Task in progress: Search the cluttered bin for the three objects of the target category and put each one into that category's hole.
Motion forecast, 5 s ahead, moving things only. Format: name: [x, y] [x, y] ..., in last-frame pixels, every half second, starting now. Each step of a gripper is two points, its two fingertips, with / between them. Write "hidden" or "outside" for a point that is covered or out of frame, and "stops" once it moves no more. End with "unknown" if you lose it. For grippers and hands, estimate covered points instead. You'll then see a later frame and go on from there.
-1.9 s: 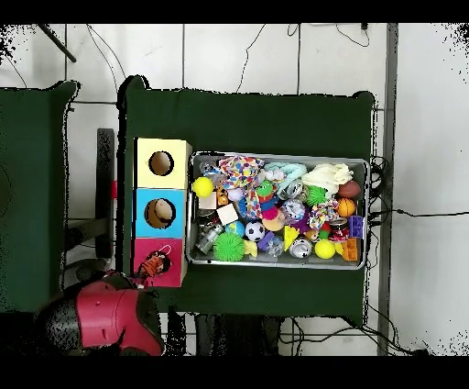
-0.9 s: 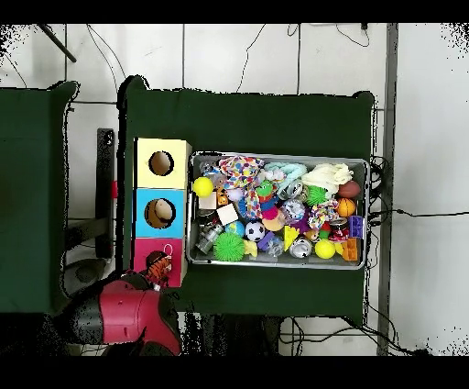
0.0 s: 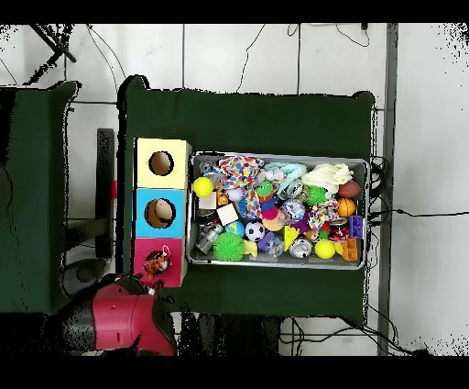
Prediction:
gripper: [149, 273]/[163, 277] [134, 288]/[149, 293] [142, 278]/[158, 284] [160, 261]/[176, 267] [159, 255]/[174, 261] [158, 260]/[173, 266] [162, 253]/[177, 259] [166, 251]/[180, 256] [164, 251]/[178, 257] [157, 258]/[171, 264] [167, 254]/[183, 260]

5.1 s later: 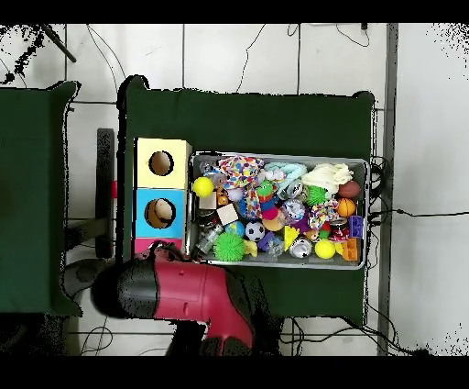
gripper: [167, 254]/[182, 261] [214, 225]/[229, 233] [236, 212]/[252, 219] [249, 209]/[265, 213] [251, 217]/[266, 220] [246, 224]/[260, 225] [245, 225]/[259, 226] [255, 229]/[269, 229] [251, 236]/[265, 236] [245, 247]/[259, 247] [246, 251]/[259, 250]

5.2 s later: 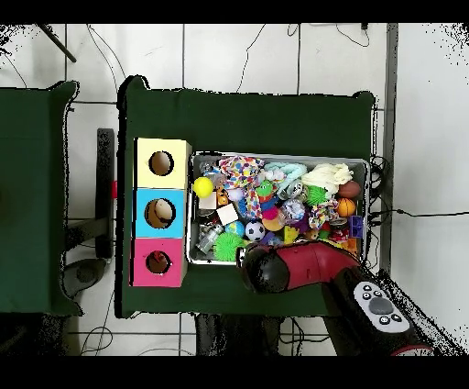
gripper: [246, 250]/[259, 248] [242, 251]/[256, 249] [239, 255]/[253, 254] [241, 254]/[254, 253] [246, 253]/[259, 253] [247, 252]/[260, 251] [245, 252]/[258, 251] [242, 248]/[255, 247] [243, 246]/[256, 245] [250, 241]/[250, 241] [250, 241]/[250, 241]

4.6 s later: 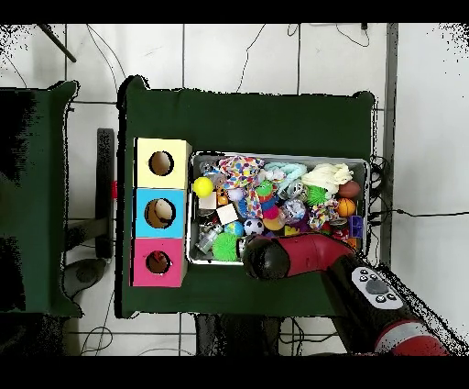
pale yellow plush keychain: hidden hidden hidden hidden [206, 278] [174, 273] [173, 261] [176, 265] [173, 269] [171, 272] [173, 277]
gripper: [250, 241]/[250, 241] [250, 241]/[250, 241] [258, 245]/[258, 245] [264, 259]/[264, 259] [221, 284]/[221, 284] [183, 278]/[183, 278] [180, 264]/[180, 264] [181, 268]/[181, 268] [180, 272]/[180, 272] [174, 275]/[174, 275] [180, 279]/[180, 279]

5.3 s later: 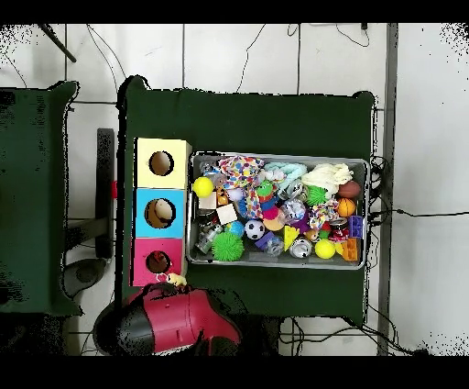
pale yellow plush keychain: [175, 280] [169, 282] [167, 282] [166, 280] [163, 274] [160, 264] hidden hidden hidden hidden hidden
gripper: [181, 283]/[181, 283] [175, 285]/[175, 285] [174, 288]/[174, 288] [175, 285]/[175, 285] [169, 276]/[169, 276] [159, 264]/[161, 265] [153, 261]/[167, 264] [155, 257]/[170, 260] [204, 232]/[218, 238] [249, 211]/[263, 216] [253, 202]/[267, 205]

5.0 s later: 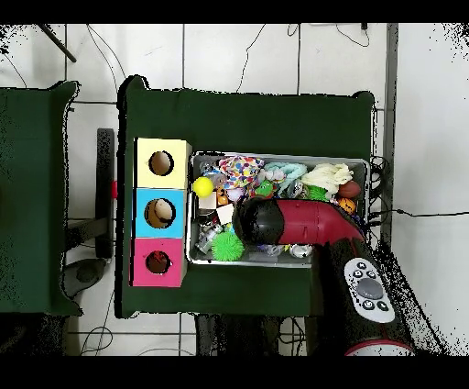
multicoloured caterpillar plush: [267, 200] [267, 200] [267, 200] [269, 201] [282, 198] [295, 198] [301, 201] [302, 201] [302, 201] hidden hidden
polka-dot cloth: [255, 197] [255, 197] [255, 197] [259, 194] [273, 188] [287, 183] [295, 179] [298, 178] stops
gripper: [253, 202]/[267, 205] [241, 199]/[255, 200] [239, 199]/[253, 199] [243, 203]/[256, 203] [260, 198]/[273, 199] [282, 193]/[296, 195] [300, 194]/[313, 195] [306, 190]/[321, 191] [306, 194]/[321, 195] [283, 199]/[299, 198] [257, 205]/[272, 203]

